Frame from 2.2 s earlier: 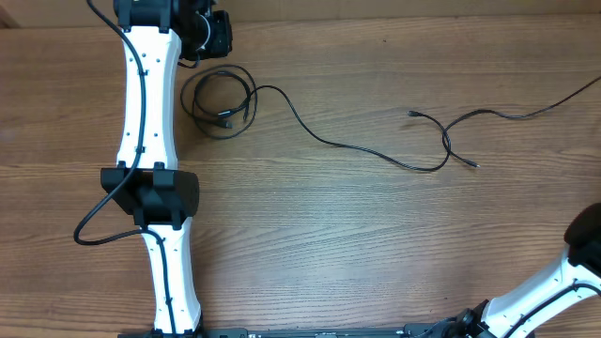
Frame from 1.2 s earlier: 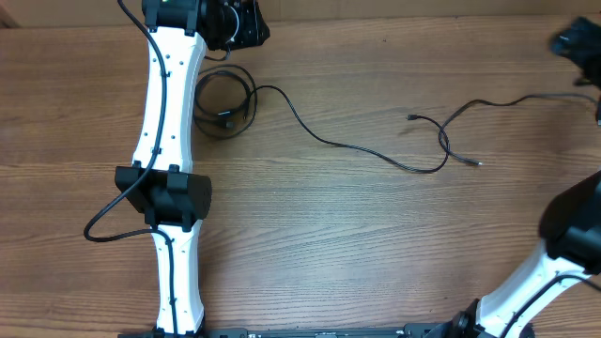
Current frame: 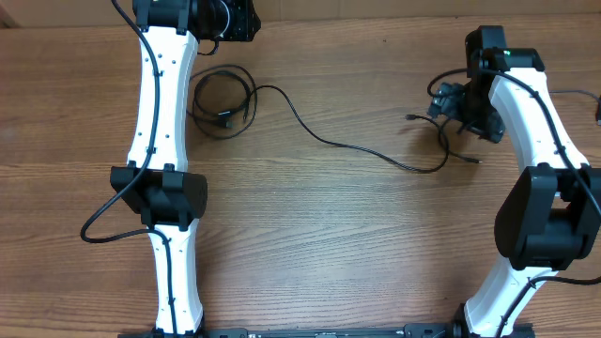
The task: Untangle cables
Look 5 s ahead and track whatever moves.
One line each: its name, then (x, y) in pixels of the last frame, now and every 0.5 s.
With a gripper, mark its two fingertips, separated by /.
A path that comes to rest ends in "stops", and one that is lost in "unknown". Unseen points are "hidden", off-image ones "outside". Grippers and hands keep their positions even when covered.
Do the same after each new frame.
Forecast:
robot's left gripper: (244, 25)/(259, 24) (244, 38)/(259, 37) (247, 19)/(265, 17) (247, 12)/(266, 10) (245, 11)/(264, 11) (230, 9)/(251, 10) (227, 11)/(249, 12) (227, 15)/(249, 16) (228, 20)/(249, 20) stops
robot's right gripper: (438, 118)/(482, 134) (472, 153)/(517, 159) (535, 136)/(599, 154) (509, 165)/(518, 208) (467, 137)/(459, 180) (465, 144)/(461, 186) (464, 163)/(464, 163) (432, 117)/(436, 127) (475, 142)/(482, 184) (486, 143)/(492, 184) (475, 143)/(478, 171)

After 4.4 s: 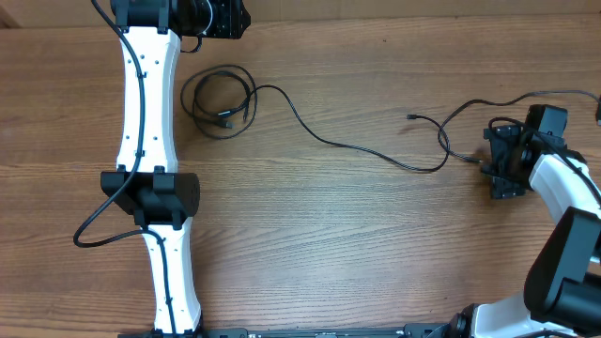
short black cable: (513, 111) (513, 111) (513, 111) (511, 110) (485, 106) (424, 96) (543, 118) stops
robot's left gripper: (228, 20)/(249, 20) (228, 20)/(249, 20) (228, 21)/(250, 20) (228, 21)/(250, 20) (228, 21)/(250, 20) (224, 20)/(247, 20) (224, 21)/(247, 20) (225, 23)/(248, 18) (230, 22)/(251, 13) (230, 5)/outside (215, 2)/outside
robot's right gripper: (488, 141)/(494, 183) (477, 146)/(480, 170) (465, 156)/(466, 162) (465, 157)/(466, 157) (391, 119)/(391, 119) (427, 69)/(427, 69) outside outside (587, 92)/outside outside (544, 134)/(561, 181)

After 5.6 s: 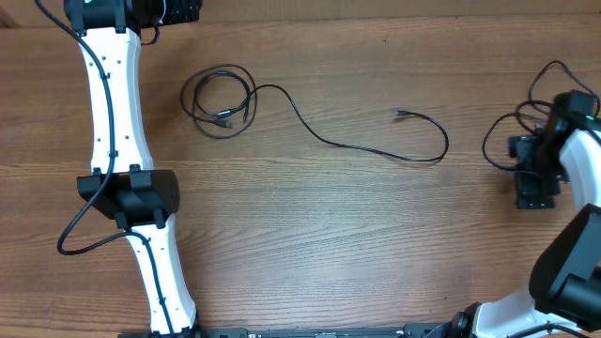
short black cable: (547, 116) (547, 116) (547, 116) (552, 100) (553, 98) stops
long black cable: (314, 119) (314, 119) (314, 119) (314, 119) (314, 119) (314, 119) (314, 119) (314, 119) (314, 120) (310, 105) (300, 69)
robot's left gripper: (172, 6)/(201, 1) (172, 6)/(202, 1) (173, 13)/(203, 7) (179, 21)/(208, 15) (181, 15)/(210, 7) outside (21, 2)/outside (57, 16)/(124, 18) (81, 21)/(140, 23) (83, 20)/(142, 22) (98, 16)/(155, 18)
robot's right gripper: (516, 160)/(523, 203) (517, 151)/(518, 192) (513, 173)/(513, 173) (537, 138)/(537, 138) (568, 137)/(583, 176) (465, 84)/(504, 106) (411, 113)/(431, 152) (400, 140)/(411, 180) (401, 152)/(409, 185) (394, 156)/(394, 156) (402, 22)/(402, 22)

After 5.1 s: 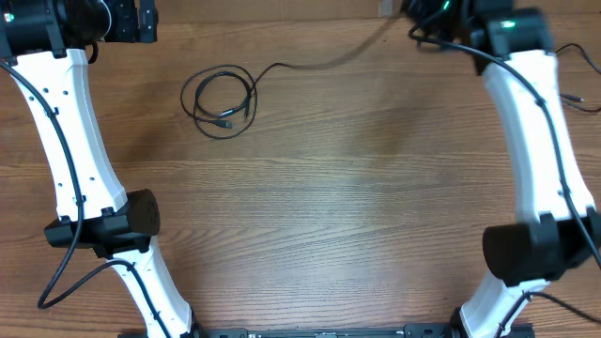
long black cable: (299, 64) (378, 59) (468, 131) (493, 169) (463, 152) (431, 142) (438, 141) (460, 135) (472, 133) (475, 125) (471, 100)
thin black cable: (219, 101) (242, 103) (284, 116) (309, 130) (313, 132) (312, 131) (312, 131) (312, 131) (312, 131) (307, 117) (295, 78)
robot's left gripper: (101, 16)/(157, 17) (119, 9)/(171, 10) outside outside outside outside/(267, 4) (263, 90)/(295, 110) (326, 119)/(339, 153) (349, 116)/(355, 154) (364, 147)/(364, 149) (362, 61)/(363, 61)
robot's right gripper: outside outside outside outside outside (456, 50)/(456, 50) (485, 40)/(485, 40) (565, 21)/(565, 21) outside outside outside

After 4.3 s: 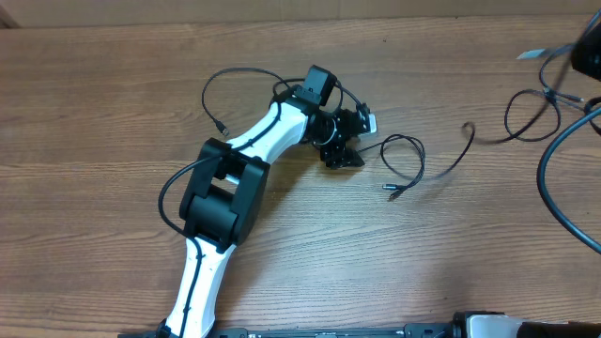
long black cable: (476, 133) (472, 109) (465, 84) (444, 88) (423, 91) (461, 92) (532, 117) (537, 156) (509, 192) (545, 276) (544, 264)
thin black cable: (312, 131) (299, 91) (276, 53) (278, 59) (279, 66) (263, 65) (256, 64) (272, 62) (262, 64) (269, 64) (277, 65)
robot's left gripper: (361, 137)/(363, 162) (371, 109)/(371, 109) outside outside outside outside outside outside outside outside outside
robot's right gripper: outside outside (477, 18)/(537, 35) (390, 28)/(430, 31) (383, 31)/(384, 31) outside outside outside outside outside outside

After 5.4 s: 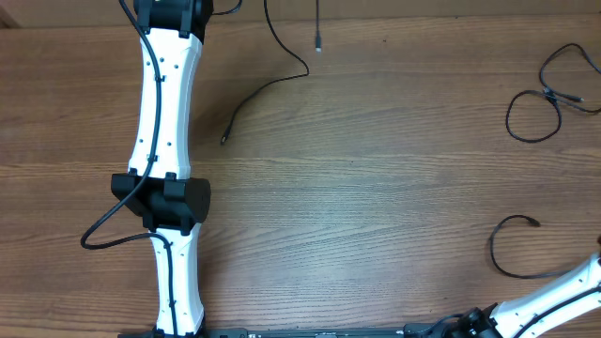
long black cable: (539, 254) (535, 252) (535, 252) (535, 252) (535, 252) (535, 252) (535, 252) (535, 245) (543, 234) (565, 212) (587, 203)
thin black cable: (277, 65) (277, 65) (270, 64) (265, 64) (265, 64) (264, 64) (263, 64) (264, 65) (269, 66) (275, 68) (274, 68)
robot's right gripper: outside outside outside outside outside (588, 212)/outside outside (597, 247)/outside outside outside outside

